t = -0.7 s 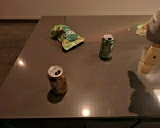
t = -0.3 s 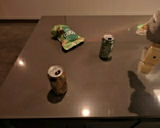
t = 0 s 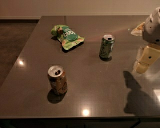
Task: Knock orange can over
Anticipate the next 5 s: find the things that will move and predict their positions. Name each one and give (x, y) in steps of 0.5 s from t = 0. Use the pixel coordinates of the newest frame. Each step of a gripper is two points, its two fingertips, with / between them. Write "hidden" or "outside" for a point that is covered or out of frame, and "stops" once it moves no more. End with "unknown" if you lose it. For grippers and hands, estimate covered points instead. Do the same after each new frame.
orange can: (58, 80) (58, 80) (58, 80) (58, 80) (58, 80) (59, 79) (62, 77) (65, 74) (77, 69) (90, 65) (92, 65)
robot gripper: (136, 74)/(132, 33) (113, 78)/(109, 38) (93, 85)/(89, 45) (77, 91)/(74, 52) (67, 94)/(65, 58) (61, 95)/(60, 63) (63, 88)/(63, 65) (65, 82)/(66, 66) (76, 76)/(77, 64) (89, 72)/(90, 60) (92, 72)/(92, 60)

